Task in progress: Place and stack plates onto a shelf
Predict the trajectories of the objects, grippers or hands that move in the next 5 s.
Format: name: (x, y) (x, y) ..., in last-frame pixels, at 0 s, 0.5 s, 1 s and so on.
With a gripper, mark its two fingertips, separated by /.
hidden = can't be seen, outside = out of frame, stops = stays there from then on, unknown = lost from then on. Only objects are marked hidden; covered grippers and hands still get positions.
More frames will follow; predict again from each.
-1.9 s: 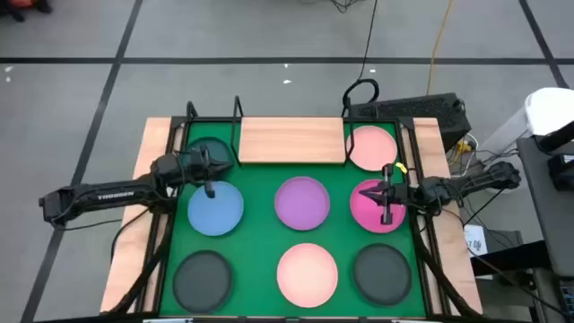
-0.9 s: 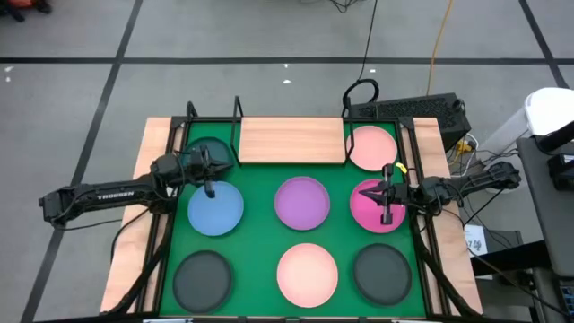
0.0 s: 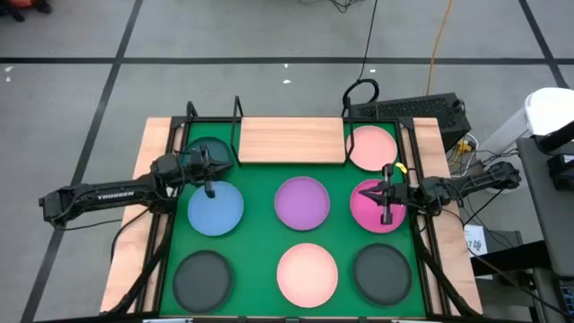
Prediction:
robot's right gripper: (359, 193)/(359, 193) (359, 193)/(359, 193) (359, 193)/(359, 193) (359, 193)/(359, 193) (359, 193)/(359, 193) (359, 193)/(359, 193) (359, 193)/(359, 193) (363, 189)/(363, 189) (343, 204)/(343, 204) (327, 220)/(325, 210) (323, 226)/(321, 218)

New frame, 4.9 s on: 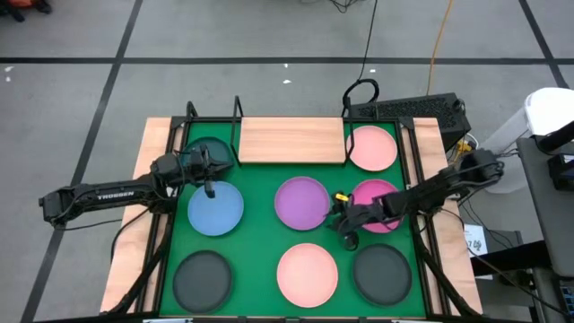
purple plate: (302, 203) (304, 187) (305, 171) (301, 156) (288, 141) (276, 130) (273, 135) (270, 139) stops
robot's right gripper: (324, 226)/(322, 217) (320, 220)/(319, 215) (312, 215)/(312, 215) (308, 163)/(308, 163) (297, 148)/(297, 148) (274, 154)/(274, 154) (270, 160)/(270, 160) (268, 161)/(268, 153) (293, 180)/(292, 170) (331, 200)/(330, 190) (335, 202)/(334, 192)

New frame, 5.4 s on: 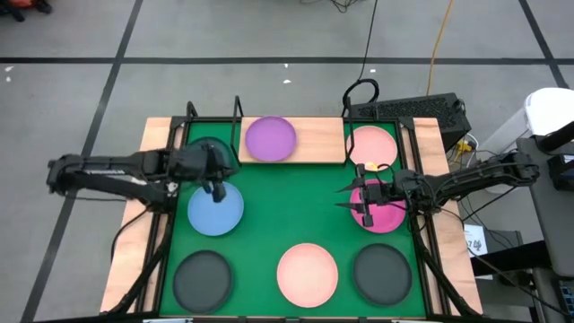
blue plate: (215, 208) (215, 208) (215, 208) (217, 207) (234, 200) (253, 169) (265, 129) (271, 132) stops
robot's left gripper: (240, 173)/(240, 173) (236, 211)/(236, 211) (234, 225)/(236, 231) (229, 224)/(234, 233) (231, 232)/(232, 233) (262, 191)/(262, 192) (272, 147)/(272, 147) (273, 152)/(274, 154) (274, 154)/(274, 156) (280, 142)/(281, 145) (257, 146)/(260, 157)

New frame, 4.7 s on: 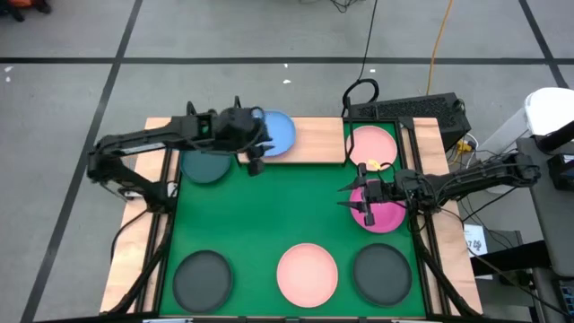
light pink plate: (371, 148) (371, 148) (371, 148) (371, 148) (371, 145) (371, 144) (375, 146) (374, 125) (345, 100) (288, 106) (276, 119)
robot's left gripper: (271, 140)/(273, 147) (254, 157)/(257, 169) (258, 178)/(262, 188) (256, 175)/(259, 185) (256, 176)/(260, 186) (256, 176)/(260, 186) (256, 176)/(260, 186) (256, 176)/(260, 186) (255, 173)/(259, 183) (250, 171)/(254, 181) (247, 171)/(251, 180)
robot's right gripper: (337, 201)/(336, 191) (336, 194)/(337, 185) (349, 176)/(352, 168) (354, 166)/(358, 159) (360, 165)/(364, 159) (363, 166)/(367, 159) (364, 164)/(364, 164) (363, 148)/(363, 148) (334, 119)/(334, 119) (281, 131)/(281, 131) (273, 144)/(273, 144)

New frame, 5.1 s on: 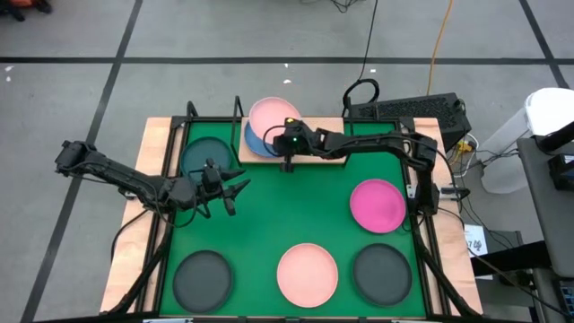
light pink plate: (274, 121) (270, 132) (270, 132) (270, 132) (270, 132) (270, 132) (270, 132) (270, 132) (270, 132) (270, 132) hidden
light pink plate: (307, 275) (307, 275) (307, 275) (307, 275) (307, 274) (307, 273) (298, 241) (284, 188) (269, 134) (271, 126) (272, 131)
robot's left gripper: (247, 171)/(251, 180) (247, 171)/(251, 180) (256, 188)/(259, 197) (281, 223)/(283, 232) (287, 248)/(289, 256) (284, 247)/(288, 255) (285, 248)/(285, 249) (276, 168)/(277, 168) (244, 114)/(245, 114) (248, 111)/(252, 113) (244, 99)/(248, 104)
robot's right gripper: (273, 145)/(273, 144) (273, 153)/(274, 144) (298, 169)/(299, 158) (336, 180)/(337, 170) (345, 185)/(346, 175) (350, 189)/(350, 178) (355, 191)/(354, 180) (355, 192)/(354, 180) (355, 182)/(356, 171) (360, 174)/(362, 163) (352, 179)/(354, 168)

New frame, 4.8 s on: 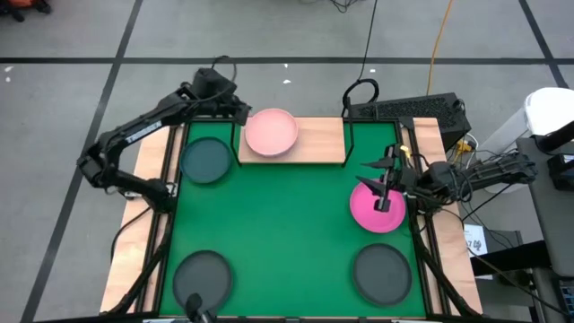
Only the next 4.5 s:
magenta plate: (378, 205) (378, 205) (378, 205) (378, 205) (378, 205) (377, 205) (377, 205) (379, 200) (380, 196) (350, 192)
robot's left gripper: (247, 105)/(251, 108) (241, 121)/(245, 128) (249, 158)/(251, 166) (251, 160)/(253, 168) stops
robot's right gripper: (357, 176)/(359, 164) (349, 180)/(351, 169) (330, 190)/(331, 179) (331, 197)/(333, 187) (339, 208)/(341, 199) (351, 215)/(354, 206) (355, 218)/(359, 210) (356, 221)/(360, 213) (360, 215)/(362, 212) (352, 213)/(352, 213)

